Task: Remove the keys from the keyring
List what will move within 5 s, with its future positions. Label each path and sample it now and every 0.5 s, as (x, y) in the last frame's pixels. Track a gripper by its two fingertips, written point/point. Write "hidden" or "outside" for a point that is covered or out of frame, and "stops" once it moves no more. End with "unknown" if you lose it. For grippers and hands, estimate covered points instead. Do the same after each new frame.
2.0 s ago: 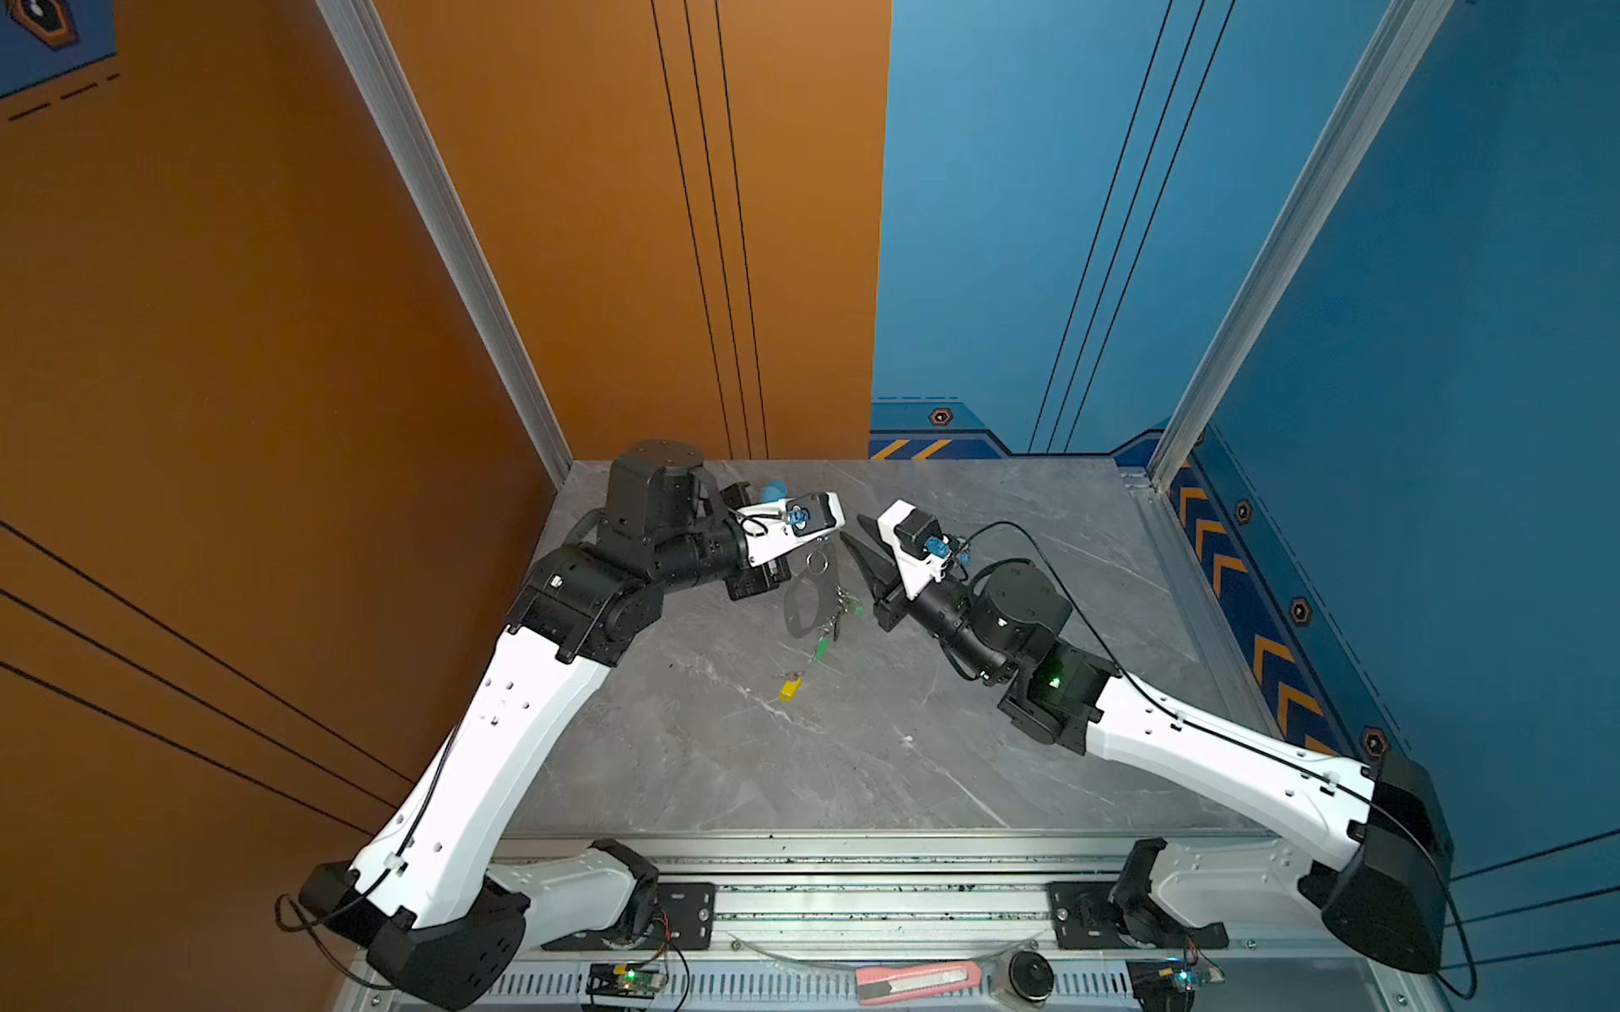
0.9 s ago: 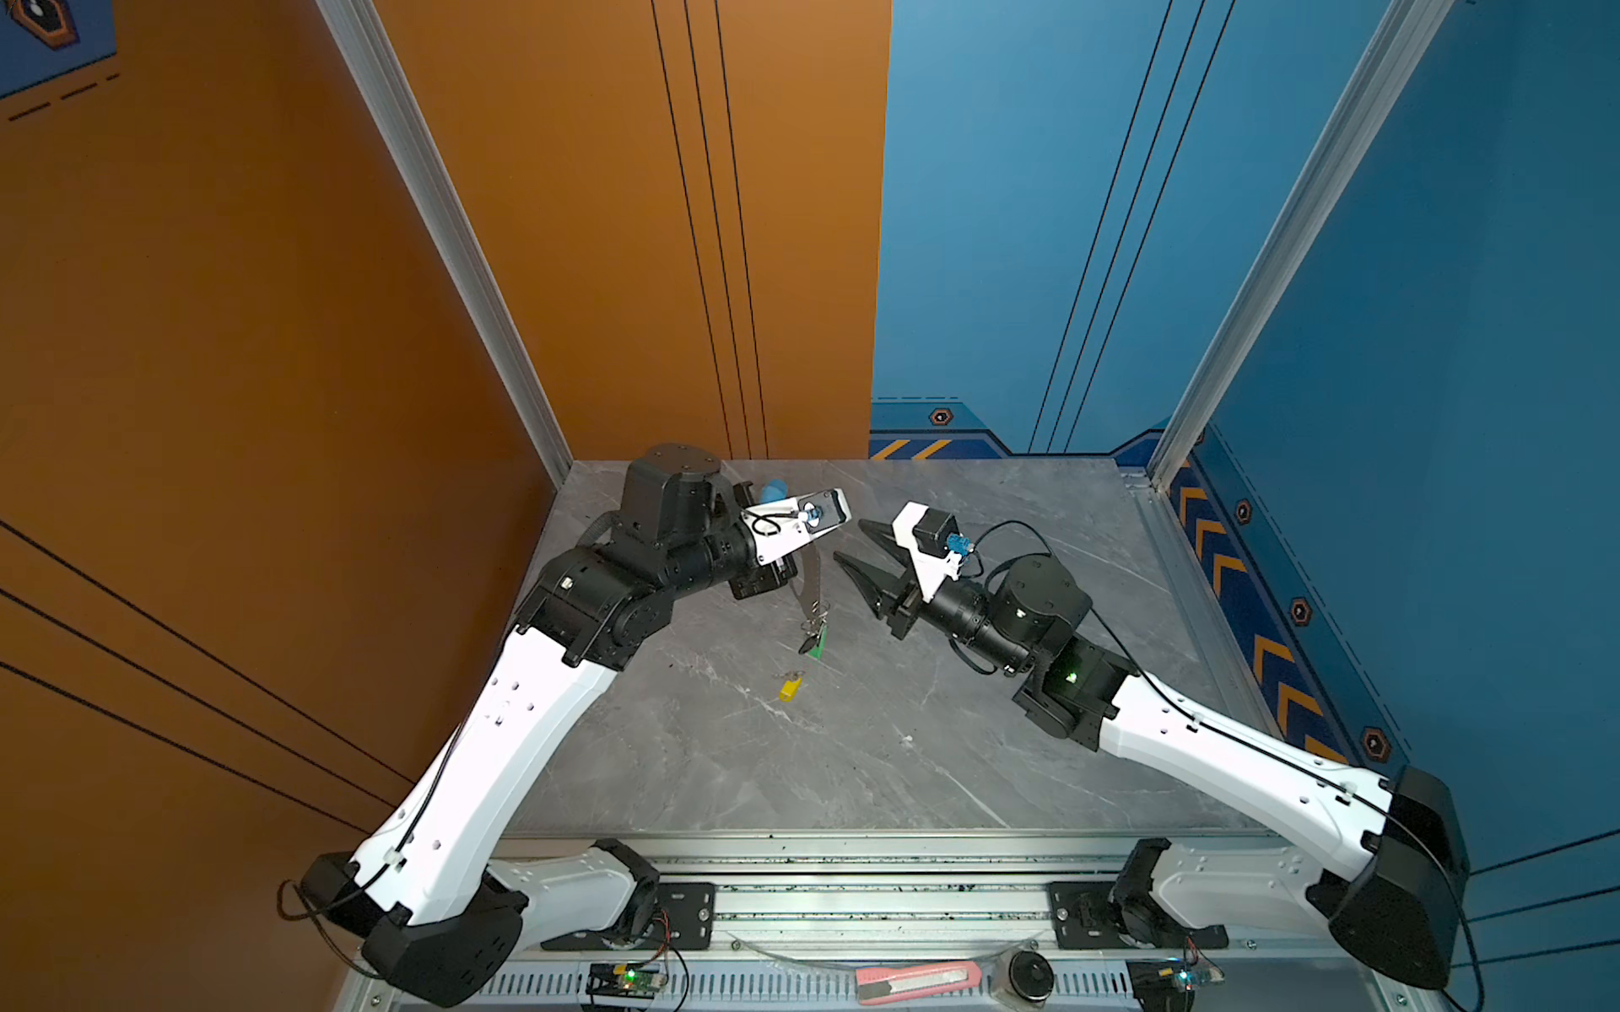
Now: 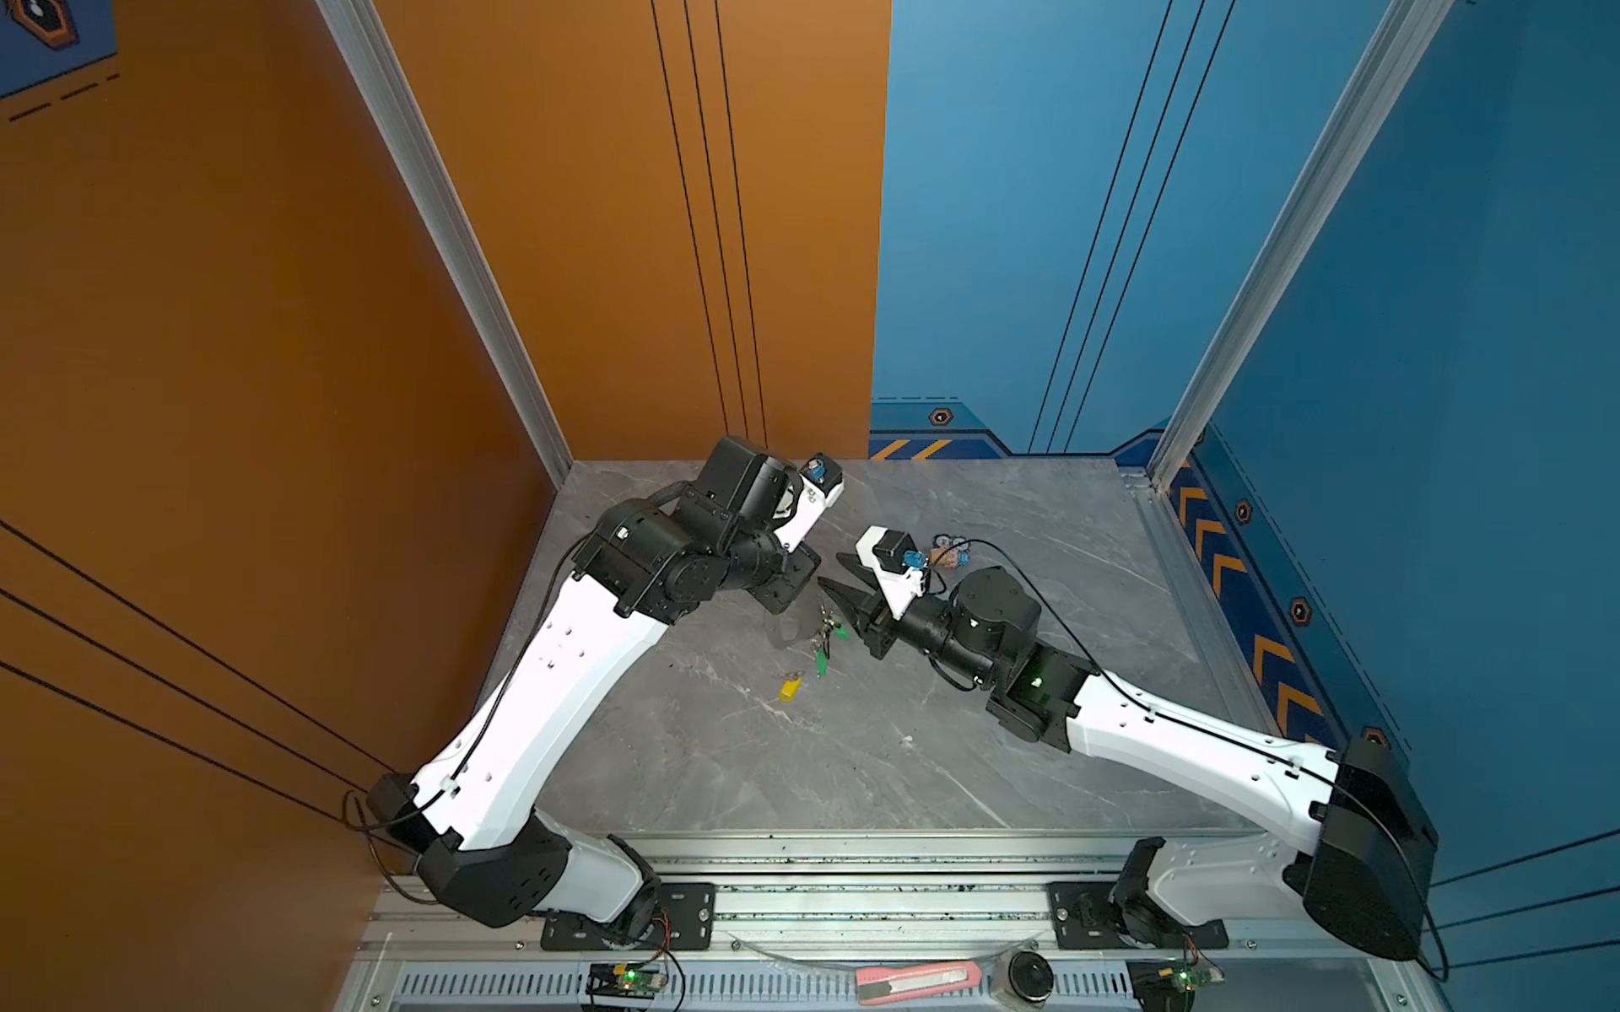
large metal keyring with green and black tagged keys: (818, 627) (795, 630) (797, 625) (790, 630) (776, 618) (763, 606) (763, 603) (771, 613) (773, 612) (771, 609) (795, 613)
robot's left gripper: (798, 556)/(800, 557) (789, 573)/(791, 574) (788, 573)/(789, 574) (780, 568)/(782, 569) (772, 566)/(774, 567) (773, 567)/(775, 568) (762, 551)/(764, 552) (763, 551)/(765, 552) (765, 555)/(767, 556) (765, 555)/(767, 556) (753, 552)/(755, 553)
robot's right gripper: (819, 580)/(837, 559) (800, 597)/(813, 580) (789, 581)/(797, 571) (793, 574)/(794, 573) (800, 573)/(800, 572) (799, 581)/(804, 574) (790, 584)/(801, 567) (772, 569)/(783, 552) (770, 559)/(780, 546) stops

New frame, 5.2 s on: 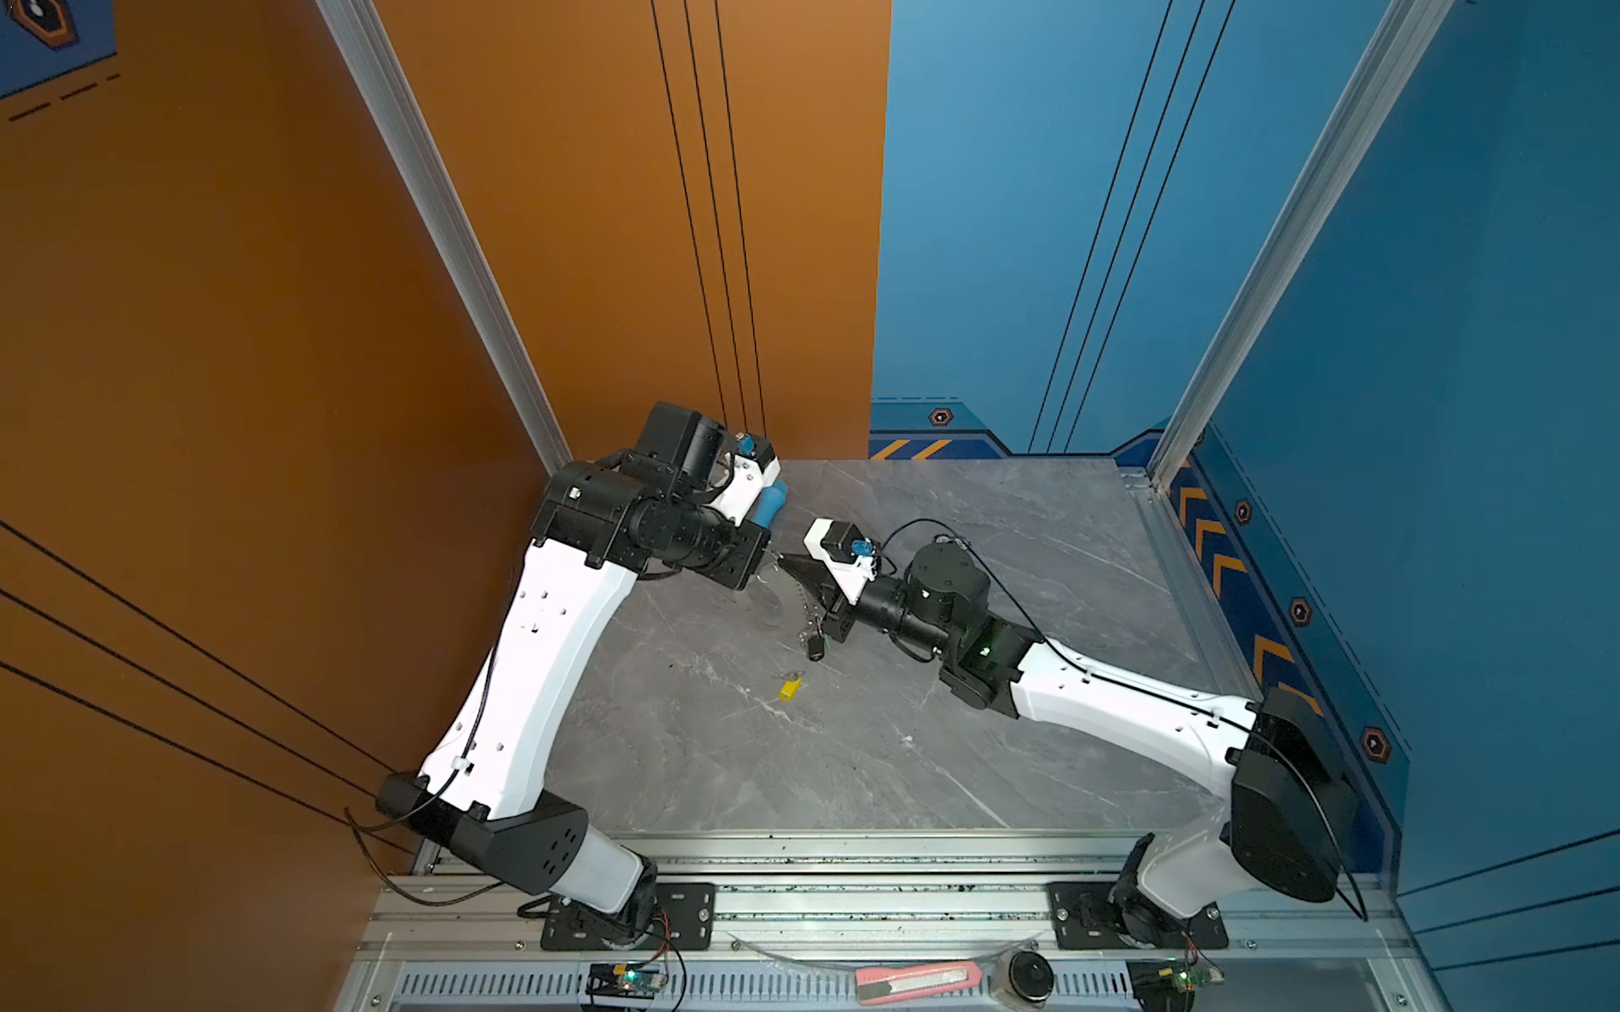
large metal keyring with green and black tagged keys: (815, 617) hidden hidden hidden hidden (833, 640) (845, 643) (881, 633) (898, 637) (892, 642) (883, 675)
key with red tag: hidden (762, 577) (777, 604) (798, 620) (807, 605) (812, 583) (782, 612) hidden hidden (795, 695) (797, 692)
robot's left gripper: (754, 555)/(756, 556) (758, 557)/(760, 558) (766, 584)/(768, 585) (797, 612)/(799, 612) (803, 590)/(804, 591) (814, 570)/(816, 570) (780, 598)/(782, 598) (787, 673)/(788, 673) (793, 689)/(794, 689) (782, 682)/(806, 685) (754, 644)/(795, 646)
robot's right gripper: (782, 560)/(782, 559) (785, 581)/(785, 580) (799, 603)/(800, 602) (842, 621)/(842, 620) (846, 605)/(846, 604) (842, 592)/(842, 591) (862, 593)/(863, 592) (898, 584)/(898, 583) (906, 589)/(907, 588) (916, 597)/(916, 596) (904, 618)/(905, 617)

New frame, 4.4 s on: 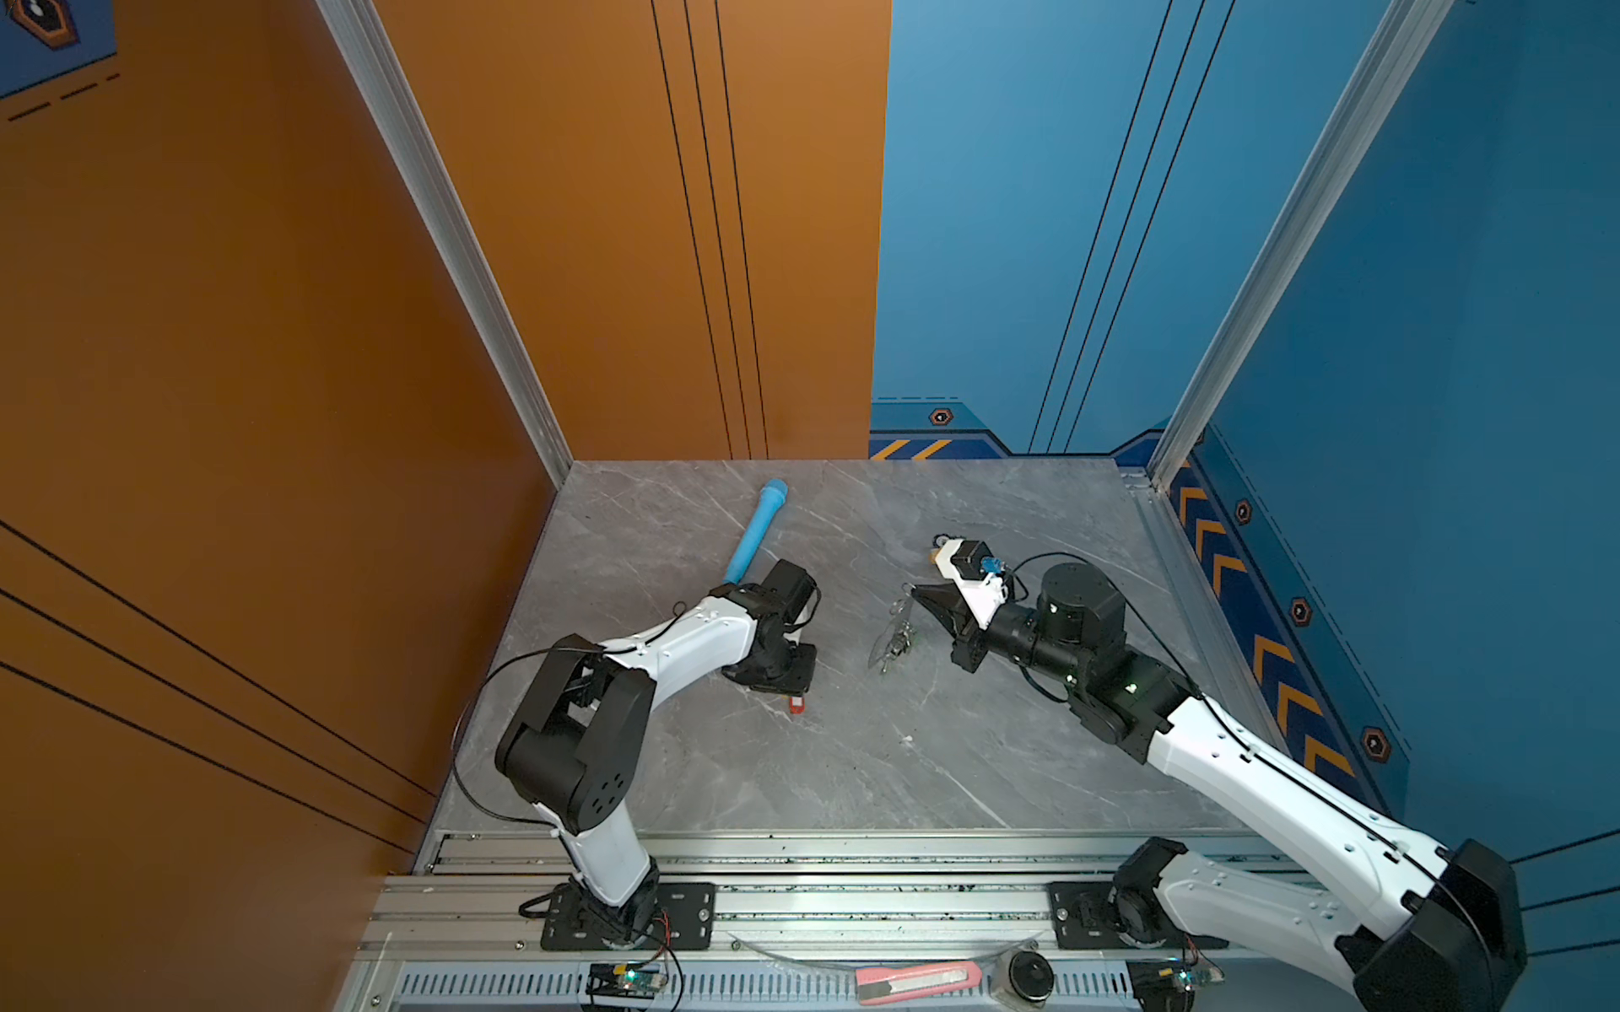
large metal keyring with green and black tagged keys: (894, 635) (885, 669) (876, 702) (886, 688) stops
robot's left gripper: (784, 686)/(802, 688) (761, 650)/(801, 652) (737, 631)/(787, 635) (731, 626)/(782, 630) (736, 618)/(793, 623) (758, 622)/(812, 625) (713, 611)/(770, 623) (681, 624)/(737, 635) (664, 608)/(721, 616) (655, 601)/(712, 607) (651, 605)/(709, 609)
robot's right gripper: (914, 592)/(914, 591) (911, 610)/(912, 609) (886, 663)/(887, 662) (901, 640)/(902, 640) (912, 629)/(913, 628) (900, 624)/(911, 620) (946, 610)/(986, 596) (1038, 640)/(1100, 637) (1044, 612)/(1105, 615) stops

